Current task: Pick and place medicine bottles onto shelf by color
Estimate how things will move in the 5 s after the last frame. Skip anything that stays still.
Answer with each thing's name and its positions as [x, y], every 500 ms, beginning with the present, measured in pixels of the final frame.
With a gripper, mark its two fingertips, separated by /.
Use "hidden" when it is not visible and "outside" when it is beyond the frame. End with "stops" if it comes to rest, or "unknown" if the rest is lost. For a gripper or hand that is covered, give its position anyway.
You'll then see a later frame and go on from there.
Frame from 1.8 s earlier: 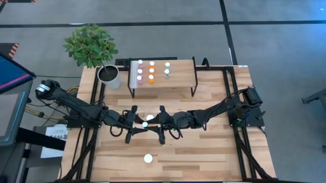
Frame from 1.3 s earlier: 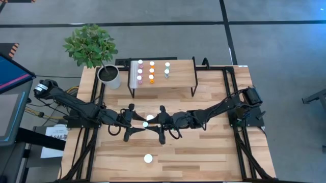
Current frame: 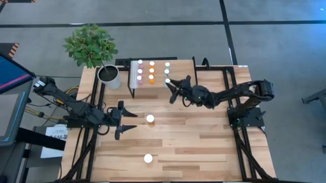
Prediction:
robot's right gripper: [165, 83]/[168, 80] [166, 81]/[169, 78] [165, 80]/[168, 77] [164, 80]/[167, 77] [163, 81]/[165, 78] [164, 81]/[166, 78] [164, 81]/[167, 78] [163, 83]/[167, 78] [167, 82]/[171, 76] [170, 102]/[173, 94] [155, 126]/[157, 118]

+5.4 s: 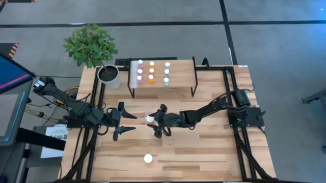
large orange medicine bottle: [150, 120] [150, 120] [150, 120] [151, 119] [153, 122] [174, 101] [181, 73] [177, 67] stops
robot's right gripper: [146, 125]/[149, 116] [148, 125]/[152, 114] [146, 123]/[150, 113] [147, 122]/[149, 115] [149, 124]/[152, 117] [170, 102]/[174, 96] [179, 71]/[184, 67] [173, 66]/[178, 62] [173, 66]/[179, 62] [174, 65]/[180, 61] [174, 66]/[182, 60]

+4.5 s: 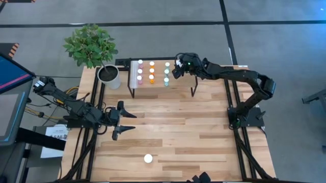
large orange medicine bottle: [148, 159] [148, 159] [148, 159] [148, 159] [148, 159] [148, 159] [148, 159] [149, 157] [160, 133] [178, 90] [179, 79]
robot's right gripper: [174, 65]/[180, 61] [174, 66]/[182, 60] [178, 82]/[184, 74] [163, 148]/[163, 134] [149, 160]/[149, 147] [145, 166]/[145, 153] [148, 165]/[148, 153] [148, 163]/[148, 156] [158, 138]/[159, 131] [175, 94]/[179, 88] [177, 81]/[181, 76]

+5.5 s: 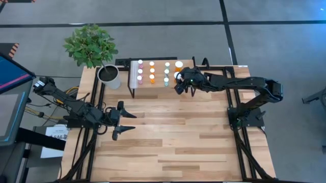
robot's left gripper: [137, 118]/[135, 127] [137, 119]/[135, 128] [137, 119]/[135, 128] [135, 119]/[133, 128] [130, 114]/[129, 122] [124, 108]/[124, 109] [119, 111]/[119, 111] [123, 108]/[123, 108] [127, 105]/[127, 105] stops
robot's right gripper: [175, 80]/[180, 75] [175, 80]/[181, 75] [175, 80]/[181, 73] [183, 80]/[191, 72] [196, 107]/[196, 97] [203, 107]/[203, 107] [210, 110]/[210, 110] [211, 112]/[211, 112] [209, 115]/[209, 115] [207, 114]/[207, 114] [206, 115]/[206, 115]

